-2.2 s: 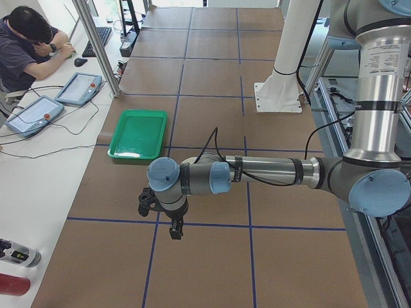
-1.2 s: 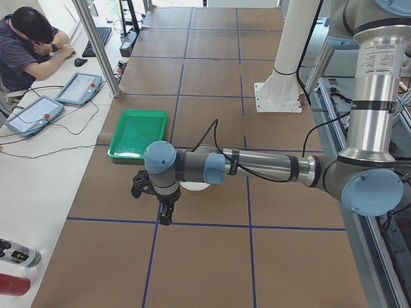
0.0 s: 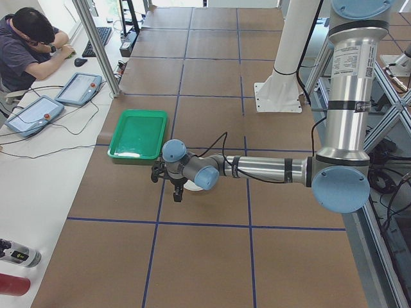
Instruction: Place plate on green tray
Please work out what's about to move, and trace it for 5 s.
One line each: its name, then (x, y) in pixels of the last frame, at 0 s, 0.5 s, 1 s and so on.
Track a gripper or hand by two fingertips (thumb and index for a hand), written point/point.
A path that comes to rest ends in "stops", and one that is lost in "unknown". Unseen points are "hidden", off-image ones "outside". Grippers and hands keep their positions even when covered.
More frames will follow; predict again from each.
white plate with yellow spoon: (195, 174) (195, 174) (195, 174) (195, 174) (195, 174) (195, 174) (195, 173) (199, 166) (199, 156) (182, 148) (165, 140)
black robot gripper: (177, 202)/(179, 197) (181, 201)/(182, 196) (184, 200)/(185, 194) (186, 197)/(187, 193) (186, 196)/(187, 192) (187, 196)/(188, 192) (188, 194)/(189, 190) (189, 191)/(191, 186) (185, 184)/(187, 179) (166, 172)/(169, 166) (148, 161)/(151, 154)
human hand on the left: (36, 44)/(30, 44) (37, 44)/(30, 46) (38, 45)/(31, 47) (39, 47)/(32, 49) (40, 48)/(33, 51) (41, 48)/(34, 51) (43, 53)/(39, 59) (44, 55)/(41, 62) stops

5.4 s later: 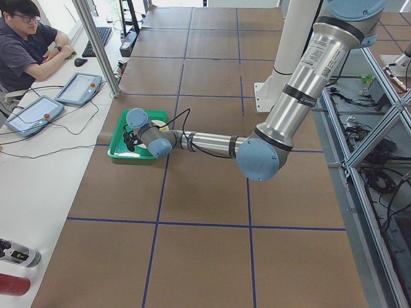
black robot gripper: (133, 151)/(137, 145) (135, 150)/(138, 144) (138, 148)/(140, 143) (140, 147)/(141, 142) (135, 141)/(138, 136) (133, 127)/(137, 123) (136, 147)/(140, 142) (141, 169)/(144, 164) (162, 213)/(164, 208) (177, 232)/(179, 227) (186, 237)/(187, 232)

